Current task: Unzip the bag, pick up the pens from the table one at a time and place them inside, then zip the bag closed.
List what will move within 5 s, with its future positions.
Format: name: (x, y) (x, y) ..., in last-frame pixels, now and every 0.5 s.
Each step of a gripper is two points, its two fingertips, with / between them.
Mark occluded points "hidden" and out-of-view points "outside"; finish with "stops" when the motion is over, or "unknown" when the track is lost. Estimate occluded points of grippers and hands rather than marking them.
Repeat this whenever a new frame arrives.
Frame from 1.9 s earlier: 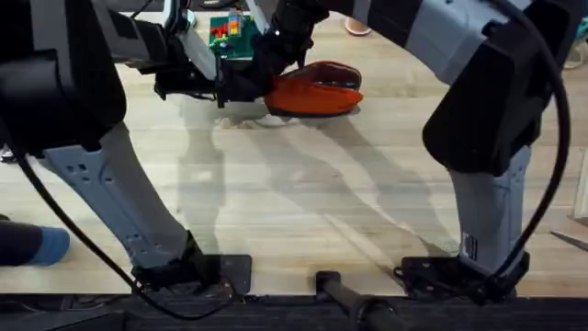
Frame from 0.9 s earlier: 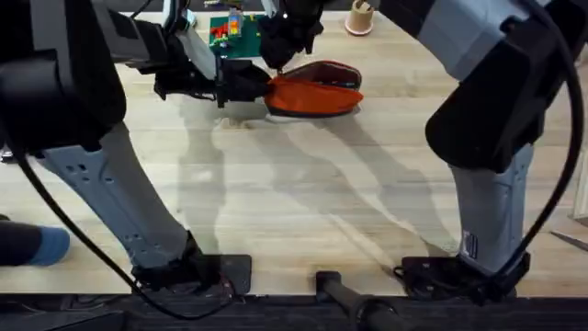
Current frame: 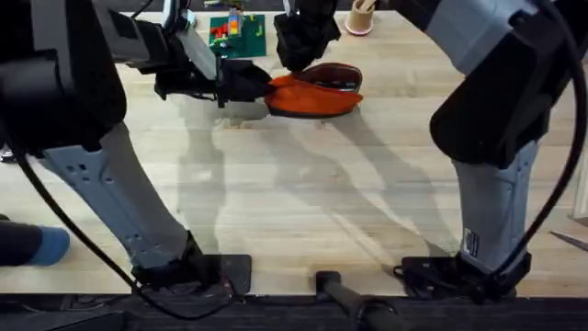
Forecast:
robot's right gripper: (297, 66)/(297, 66) (309, 64)/(309, 64) (324, 62)/(324, 62) (327, 64)/(328, 63) (337, 57)/(338, 57) (340, 59)/(340, 59) (344, 63)/(344, 63) (352, 67)/(353, 67) (368, 74)/(368, 74) (395, 78)/(395, 78) (396, 77)/(396, 77)

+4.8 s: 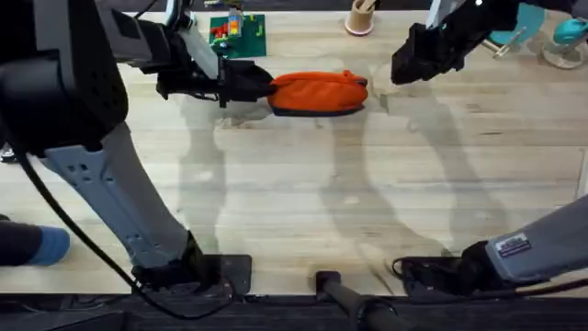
robot's right gripper: (397, 79)/(397, 79) (397, 76)/(398, 76) (407, 63)/(417, 65) (418, 41)/(467, 45) (414, 16)/(468, 10) (360, 35)/(407, 24) (327, 45)/(368, 42) (329, 59)/(369, 56) (331, 64)/(370, 63) (329, 69)/(367, 67) (330, 71)/(365, 70)

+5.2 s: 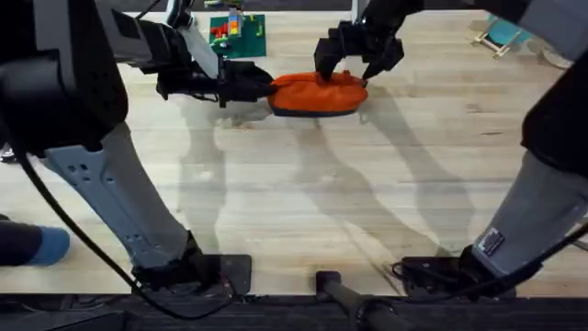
robot's right gripper: (329, 75)/(363, 75) (333, 75)/(358, 77) (337, 75)/(356, 76) (343, 71)/(347, 71) (349, 70)/(349, 70) (358, 68)/(358, 68) (373, 69)/(374, 69) (374, 69)/(374, 69) (378, 81)/(378, 81) (405, 79)/(405, 79) (405, 80)/(406, 80)

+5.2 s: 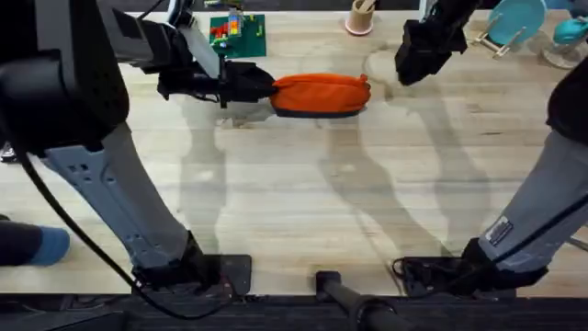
robot's right gripper: (406, 80)/(406, 80) (402, 58)/(423, 60) (384, 35)/(433, 37) (371, 29)/(421, 39) (372, 31)/(419, 54) (363, 38)/(407, 60) (356, 46)/(397, 68) (350, 57)/(384, 76) (352, 67)/(376, 80) (353, 74)/(370, 82) (362, 77)/(365, 79)

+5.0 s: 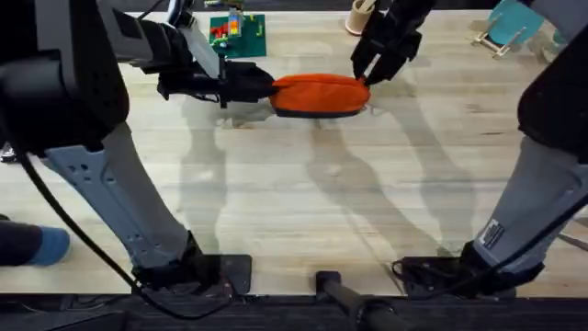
robot's right gripper: (362, 77)/(365, 79) (367, 81)/(367, 81) (372, 82)/(372, 82) (374, 87)/(374, 87) (387, 80)/(387, 80) (389, 88)/(389, 88) (402, 89)/(403, 89) (422, 86)/(422, 86) (425, 71)/(425, 71) (413, 27)/(421, 27) (395, 38)/(445, 32)

